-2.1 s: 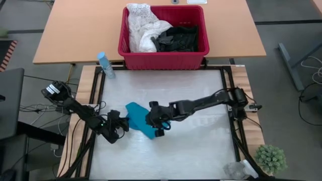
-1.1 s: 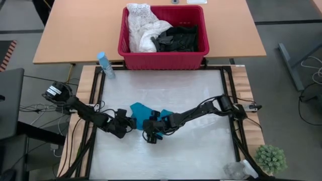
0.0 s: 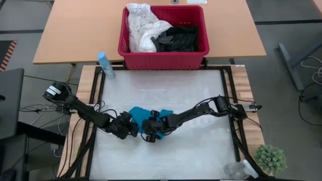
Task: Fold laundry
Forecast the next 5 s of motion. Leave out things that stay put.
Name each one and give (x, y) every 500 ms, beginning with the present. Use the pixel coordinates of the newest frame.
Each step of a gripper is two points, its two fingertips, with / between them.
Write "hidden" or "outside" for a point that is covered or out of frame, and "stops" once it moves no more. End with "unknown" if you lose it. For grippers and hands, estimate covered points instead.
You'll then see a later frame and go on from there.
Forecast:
teal cloth: (149, 121) (151, 120) (154, 122) (156, 123) (156, 123) (158, 123) (160, 124) (160, 125) (160, 127) (161, 129) (161, 131)
robot's left gripper: (138, 125)/(138, 125) (137, 131)/(137, 131) (135, 124)/(135, 124) (137, 122)/(137, 122) (141, 122)/(141, 122) (142, 123)/(142, 123) (142, 123)/(142, 123) (143, 123)/(143, 123) (143, 124)/(143, 124) (145, 126)/(145, 126) (145, 127)/(145, 127)
robot's right gripper: (144, 129)/(146, 123) (149, 124)/(149, 124) (150, 126)/(150, 126) (151, 126)/(151, 126) (152, 127)/(152, 126) (153, 125)/(153, 124) (157, 133)/(157, 133) (159, 134)/(159, 134) (157, 137)/(157, 136) stops

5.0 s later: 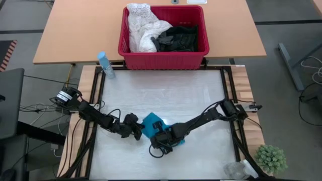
robot's left gripper: (145, 127)/(145, 127) (145, 128)/(145, 128) (145, 128)/(145, 128) (144, 119)/(144, 119) (150, 116)/(150, 116) (158, 122)/(158, 122) (152, 122)/(152, 122) (147, 122)/(147, 122) (144, 121)/(144, 121) stops
robot's right gripper: (156, 138)/(156, 138) (158, 143)/(158, 143) (159, 144)/(159, 144) (159, 144)/(159, 144) (159, 145)/(159, 144) (159, 145)/(159, 145) (159, 145)/(159, 144) (159, 145)/(159, 144) (163, 141)/(162, 137) (180, 137)/(182, 130) (181, 134)/(184, 127)

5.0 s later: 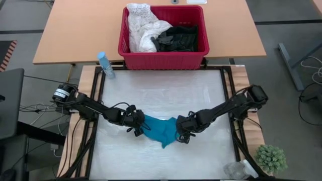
robot's right gripper: (181, 134)/(184, 127) (179, 134)/(182, 127) (180, 132)/(180, 132) (179, 123)/(179, 123) (178, 121)/(179, 118) (177, 133)/(177, 129) (169, 152)/(169, 148) (170, 143)/(170, 139) (168, 137)/(168, 133) (172, 138)/(173, 134) (177, 137)/(177, 134)

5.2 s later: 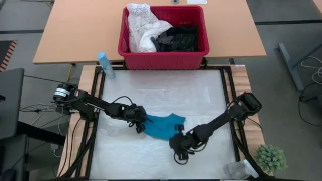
teal cloth: (164, 126) (164, 126) (164, 126) (164, 125) (164, 126) (163, 126) (162, 125) (160, 122) (162, 117) (166, 112) (167, 110)
robot's left gripper: (144, 120)/(144, 120) (145, 120)/(145, 120) (146, 119)/(146, 119) (149, 114)/(149, 115) (153, 126)/(154, 128) (154, 132)/(155, 134) (148, 127)/(149, 129) (143, 120)/(144, 122) (147, 111)/(148, 113) (154, 106)/(154, 108) (152, 107)/(153, 108)
robot's right gripper: (173, 147)/(173, 143) (164, 140)/(164, 137) (164, 137)/(163, 133) (164, 135)/(164, 132) (163, 135)/(162, 131) (162, 121)/(162, 116) (162, 116)/(161, 110) (159, 116)/(159, 111) (160, 109)/(161, 104) (164, 101)/(165, 96) (168, 100)/(170, 96)

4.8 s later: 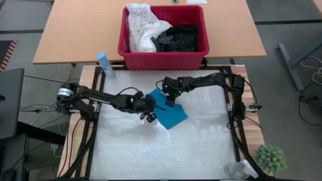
robot's left gripper: (153, 105)/(154, 107) (150, 114)/(153, 115) (147, 112)/(151, 111) (149, 113)/(153, 111) (154, 114)/(159, 112) (155, 112)/(159, 110) (153, 111)/(158, 108) (153, 110)/(158, 108) (153, 110)/(158, 108) (152, 110)/(156, 108) (154, 108)/(155, 108)
robot's right gripper: (167, 99)/(169, 95) (168, 100)/(170, 96) (165, 101)/(167, 97) (165, 99)/(168, 95) (165, 97)/(168, 93) (172, 96)/(175, 91) (168, 102)/(170, 98) (167, 102)/(170, 97) (166, 104)/(169, 99) (166, 104)/(167, 101) (165, 106)/(166, 105)

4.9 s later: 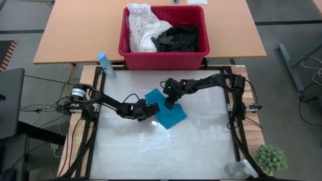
teal cloth: (166, 109) (166, 109) (166, 106) (166, 102) (166, 98) (167, 96) (167, 96) (168, 97) (168, 92) (167, 83) (164, 76)
robot's left gripper: (154, 109)/(155, 108) (155, 107)/(155, 107) (154, 103)/(154, 103) (153, 96)/(154, 96) (153, 92)/(157, 92) (155, 99)/(160, 96) (156, 99)/(161, 96) (159, 96)/(160, 96) (162, 89)/(162, 89) (160, 74)/(160, 74) (157, 68)/(157, 68)
robot's right gripper: (165, 106)/(166, 104) (164, 106)/(164, 106) (164, 100)/(164, 100) (167, 93)/(167, 93) (168, 91)/(170, 89) (167, 90)/(169, 87) (167, 96)/(169, 93) (167, 95)/(168, 95) (168, 89)/(168, 88) (169, 77)/(170, 77) (168, 71)/(168, 71)

